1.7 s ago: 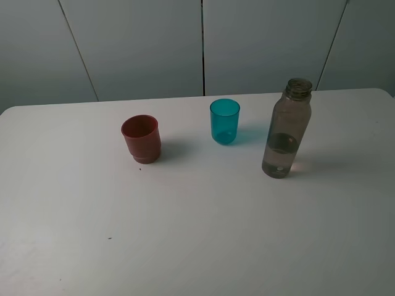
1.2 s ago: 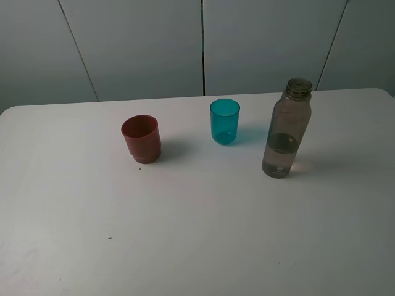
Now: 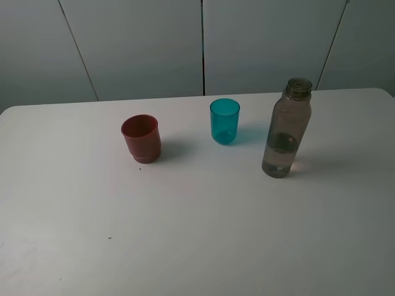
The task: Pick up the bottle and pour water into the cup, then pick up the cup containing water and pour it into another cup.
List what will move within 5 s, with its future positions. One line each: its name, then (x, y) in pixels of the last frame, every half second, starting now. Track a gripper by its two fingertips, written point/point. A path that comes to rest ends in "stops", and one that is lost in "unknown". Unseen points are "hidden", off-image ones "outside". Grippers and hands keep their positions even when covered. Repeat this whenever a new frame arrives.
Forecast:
black robot gripper: outside outside (323, 110)/(327, 97) (308, 131)/(312, 118) (293, 137)/(323, 125) (281, 139)/(329, 128) (270, 138)/(317, 131) (259, 128)/(306, 122) (258, 124)/(297, 118) (259, 122)/(293, 118) (259, 123)/(293, 118)

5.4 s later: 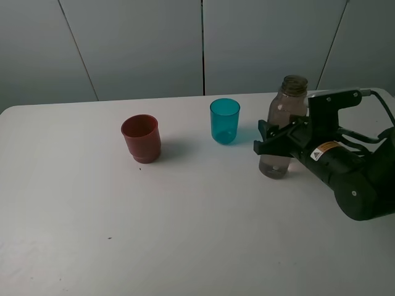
smoky transparent bottle: (283, 128) (286, 103) (284, 78) (278, 86) (277, 83) (277, 78) (278, 70) (279, 67) (279, 65) (280, 64) (281, 61)
black robot gripper: (259, 123)/(293, 118) (262, 106)/(293, 95) (263, 88)/(289, 68) (262, 98)/(279, 68) (264, 97)/(274, 63) (266, 95)/(270, 57) (268, 90)/(267, 52) (270, 88)/(265, 50) (272, 87)/(264, 49) (273, 86)/(265, 48) (274, 83)/(266, 46)

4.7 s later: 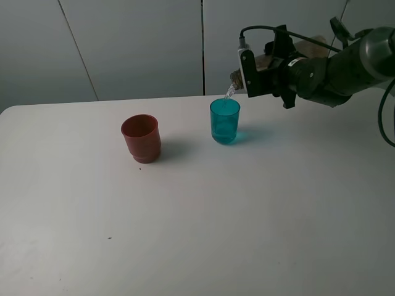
smoky transparent bottle: (281, 62) (281, 60) (279, 57) (278, 53) (277, 49) (276, 44) (274, 40) (273, 45) (274, 62) (283, 76) (293, 90)
black robot gripper: (274, 84)/(267, 47) (275, 83)/(265, 46) (275, 79)/(262, 44) (275, 76)/(260, 41) (275, 72)/(259, 37) (274, 68)/(257, 34) (274, 65)/(255, 31) (272, 69)/(255, 34) (260, 77)/(270, 42) (264, 84)/(287, 61) (272, 91)/(302, 82)

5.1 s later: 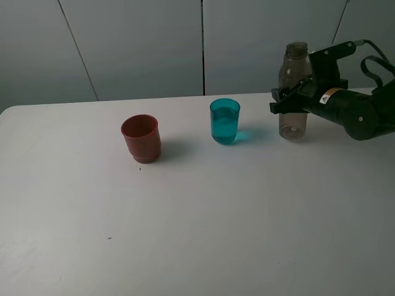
smoky transparent bottle: (294, 92) (295, 97) (302, 99) stops
black robot gripper: (273, 92)/(305, 86) (272, 90)/(307, 85) (275, 63)/(317, 55) (287, 35)/(331, 27) (261, 70)/(304, 60) (236, 104)/(276, 93) (214, 133)/(252, 120) (210, 128)/(248, 117) (204, 124)/(241, 113) (203, 122)/(238, 112) (206, 123)/(236, 113)

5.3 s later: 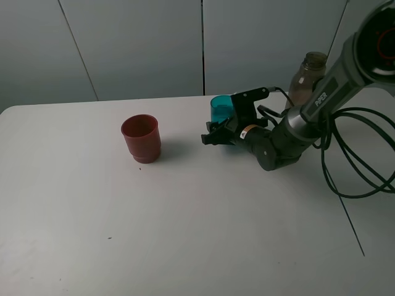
teal transparent cup: (225, 118) (224, 116) (216, 105) (193, 101) (175, 100) (167, 101) (165, 98) (166, 99) (167, 101) (166, 98) (165, 94)
black robot gripper: (207, 124)/(235, 114) (206, 123)/(233, 112) (200, 117)/(226, 103) (181, 117)/(203, 96) (167, 118)/(184, 92) (161, 119)/(175, 90) (162, 117)/(171, 86) (164, 118)/(171, 86) (168, 120)/(171, 86) (170, 117)/(170, 82) (170, 113)/(168, 78)

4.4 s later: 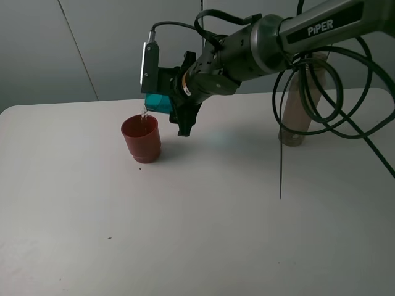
teal transparent cup: (167, 99) (165, 95) (163, 90) (163, 88) (164, 86) (164, 83) (164, 77) (164, 73) (161, 73) (159, 71) (158, 64)
black robot gripper: (170, 118)/(170, 83) (170, 114)/(169, 79) (169, 110)/(167, 74) (171, 107)/(166, 71) (173, 103)/(165, 68) (175, 99)/(163, 64) (177, 92)/(161, 58) (178, 88)/(159, 54) (176, 88)/(156, 54) (173, 87)/(155, 52) (169, 83)/(159, 46)

